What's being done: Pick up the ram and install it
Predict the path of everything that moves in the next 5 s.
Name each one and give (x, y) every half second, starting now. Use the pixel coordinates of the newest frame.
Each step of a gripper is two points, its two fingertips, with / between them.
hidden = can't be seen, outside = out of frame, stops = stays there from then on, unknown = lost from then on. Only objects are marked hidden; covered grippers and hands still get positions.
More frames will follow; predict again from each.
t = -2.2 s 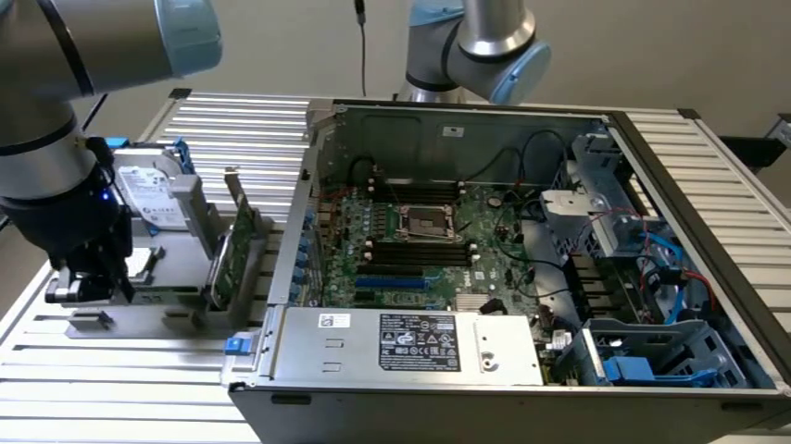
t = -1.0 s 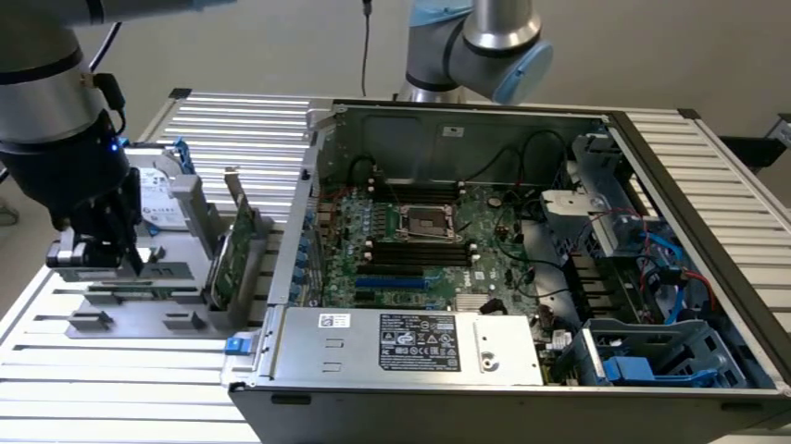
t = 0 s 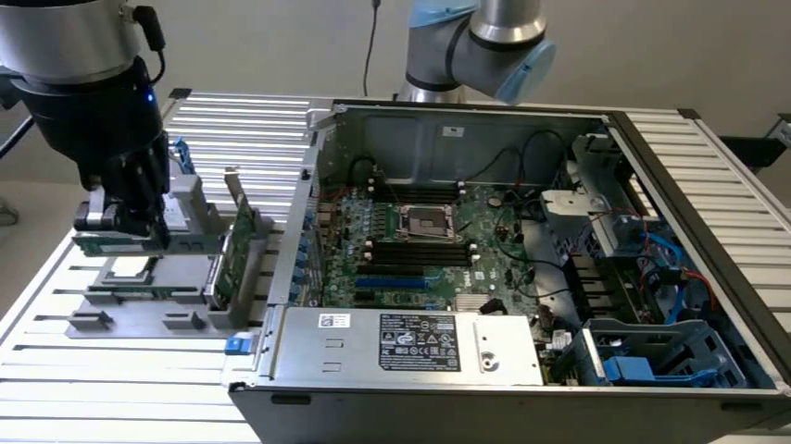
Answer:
green RAM stick: (150, 244) (167, 229) (184, 215) (201, 202) (223, 191) (249, 186) (276, 186) (300, 187) (327, 190) (354, 193) (381, 196)
gripper: (161, 242)/(159, 245) (177, 227)/(176, 230) (195, 211)/(194, 214) (216, 198)/(216, 200) (239, 185)/(238, 188) (264, 183)/(264, 186) (290, 183)/(289, 186) (316, 184)/(316, 186) (343, 185)/(343, 188) (370, 191)/(370, 194) (395, 195)/(396, 198)

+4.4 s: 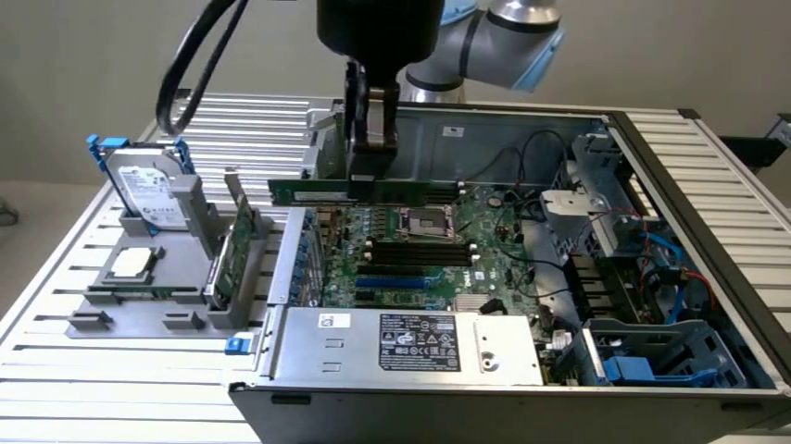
green RAM stick: (349, 192) (376, 195) (398, 198) (412, 198) (418, 199) (422, 199) (425, 200) stops
gripper: (364, 189)/(365, 192) (390, 195)/(391, 197) (414, 195)/(415, 198) (425, 195)/(426, 198) (431, 196)/(432, 198) (435, 198)/(435, 201) (436, 199)/(437, 201) (435, 194)/(435, 197) (436, 197)/(436, 199) stops

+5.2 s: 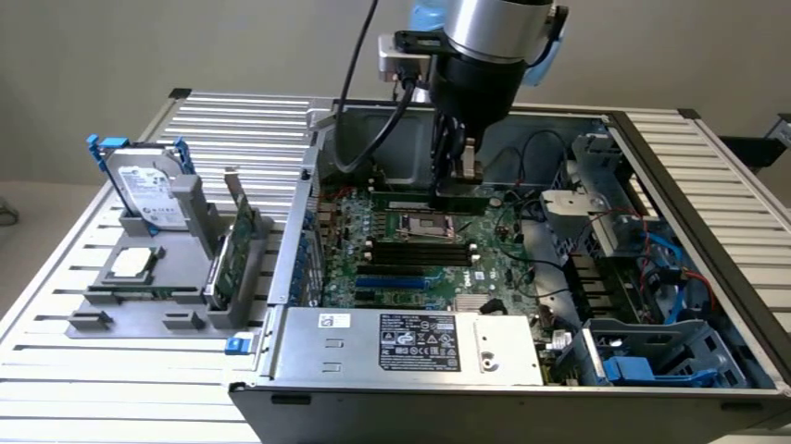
gripper: (437, 201)/(438, 203) (436, 197)/(437, 199) (436, 193)/(436, 195) (437, 190)/(437, 192) (438, 187)/(438, 189) (439, 186)/(439, 188) (439, 186)/(439, 188) (439, 186)/(439, 188) (437, 188)/(437, 190) (434, 198)/(435, 200) (434, 207)/(434, 209)

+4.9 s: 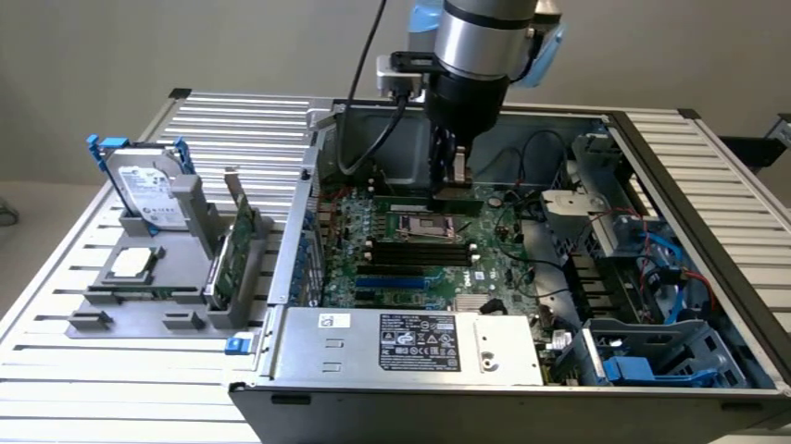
green RAM stick: (428, 207) (427, 216) (426, 223) (425, 229) (424, 235) (424, 241) (423, 247) stops
gripper: (434, 205)/(434, 207) (434, 214)/(434, 216) (433, 221)/(433, 223) (432, 226)/(433, 229) (431, 236)/(431, 238) (430, 240)/(431, 242) stops

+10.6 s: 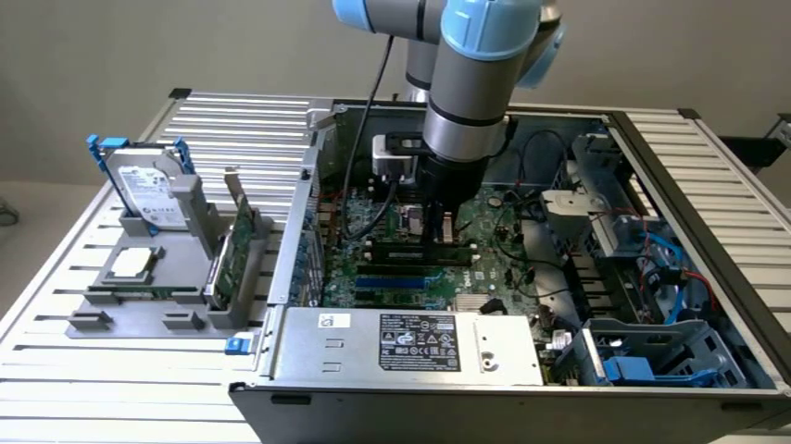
gripper: (427, 247)/(428, 259) (427, 240)/(430, 260) (427, 234)/(430, 254) (426, 228)/(429, 248) (426, 228)/(428, 242) (425, 233)/(425, 235) (420, 234)/(420, 235) (418, 238)/(418, 238) stops

